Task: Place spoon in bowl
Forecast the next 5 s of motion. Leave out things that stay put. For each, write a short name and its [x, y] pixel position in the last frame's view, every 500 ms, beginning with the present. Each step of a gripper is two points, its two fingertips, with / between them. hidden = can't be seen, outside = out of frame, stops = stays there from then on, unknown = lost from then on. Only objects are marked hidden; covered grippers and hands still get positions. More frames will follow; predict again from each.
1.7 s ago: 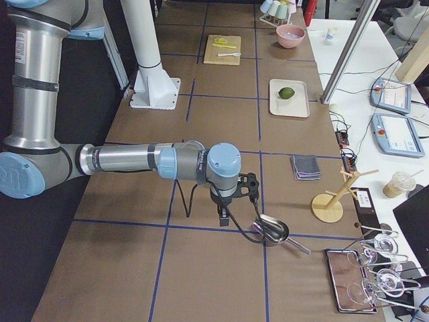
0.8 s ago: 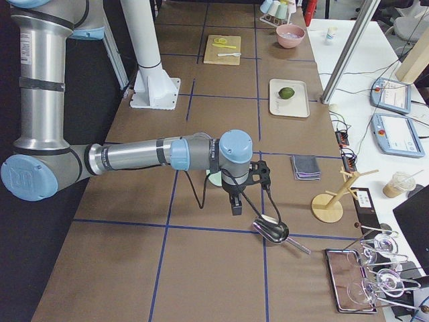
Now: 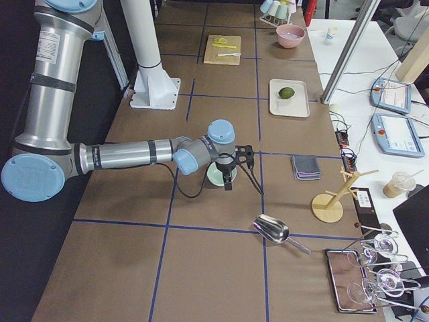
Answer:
light green bowl: [221, 174] [221, 174] [224, 165] [230, 149] [235, 132] [233, 111] [232, 91] stops
robot's right gripper: [228, 168]/[230, 187] [221, 175]/[222, 193] [218, 178]/[219, 190] [217, 175]/[217, 176] [232, 143]/[232, 143] [236, 109]/[236, 110] [229, 95]/[229, 95] [225, 96]/[225, 97] [230, 92]/[227, 98] [246, 85]/[244, 97] [259, 124]/[265, 140]

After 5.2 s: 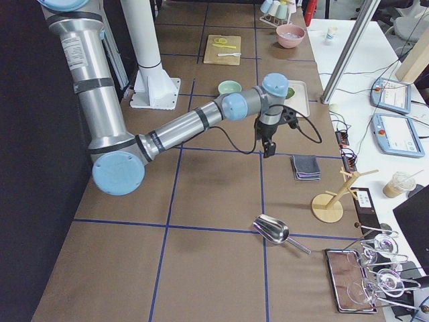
white spoon: [230, 54] [230, 54] [230, 54] [230, 54] [230, 54] [230, 54] [230, 54] [230, 54] [231, 56] [233, 58] [230, 68]
robot's left gripper: outside/[248, 1] [250, 10]/[247, 14] [239, 34]/[238, 40] [231, 45]/[231, 52] [231, 49]/[230, 56] [230, 51]/[230, 57] [229, 53]/[228, 58] [228, 55]/[228, 57] [229, 54]/[228, 56] [231, 58]/[231, 59] [229, 73]/[228, 74]
robot's right gripper: [255, 149]/[263, 166] [224, 199]/[230, 222] [217, 206]/[221, 230] [217, 206]/[221, 230] [216, 206]/[221, 231] [215, 207]/[220, 231] [215, 207]/[219, 232] stops

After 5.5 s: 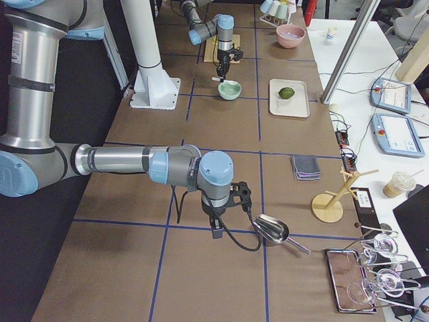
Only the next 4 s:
robot's left gripper: [224, 82]/[223, 83] [224, 81]/[219, 86] [232, 72]/[227, 79] [246, 45]/[241, 52] [252, 15]/[248, 23] outside outside stops

